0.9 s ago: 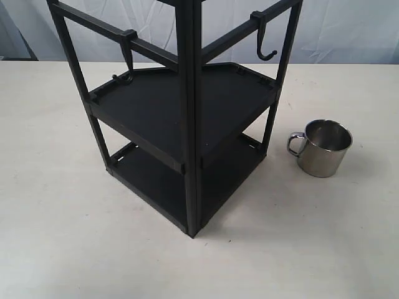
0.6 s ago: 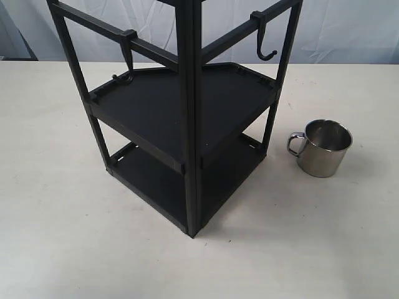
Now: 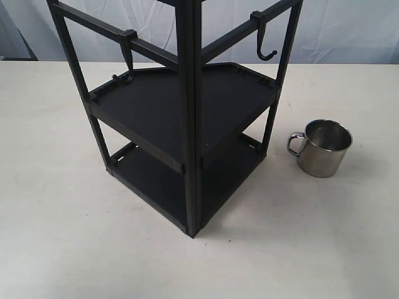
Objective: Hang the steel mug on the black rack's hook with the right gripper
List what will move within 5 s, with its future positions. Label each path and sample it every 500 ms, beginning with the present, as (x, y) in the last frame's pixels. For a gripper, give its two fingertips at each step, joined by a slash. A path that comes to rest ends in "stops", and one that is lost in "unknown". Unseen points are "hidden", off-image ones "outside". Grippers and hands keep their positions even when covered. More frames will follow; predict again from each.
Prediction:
steel mug: (322, 148) (322, 148) (322, 148) (334, 143) (344, 137) (305, 93) (291, 81) (287, 82) (284, 83) (278, 89) (274, 93)
robot's right gripper: outside outside (346, 99)/(383, 104) (344, 148)/(348, 149) (366, 135)/(369, 136) (321, 99)/(323, 100) (304, 92)/(305, 93) (301, 102)/(302, 103) (295, 96)/(319, 111) (300, 85)/(326, 101) (341, 79)/(363, 86)

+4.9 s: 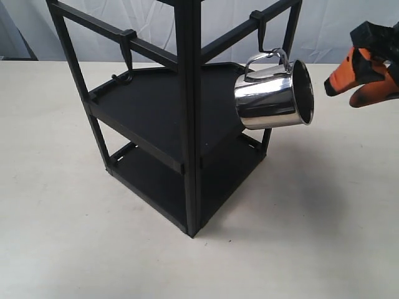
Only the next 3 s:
robot's right gripper: (328, 87)/(357, 97) outside outside outside outside stops

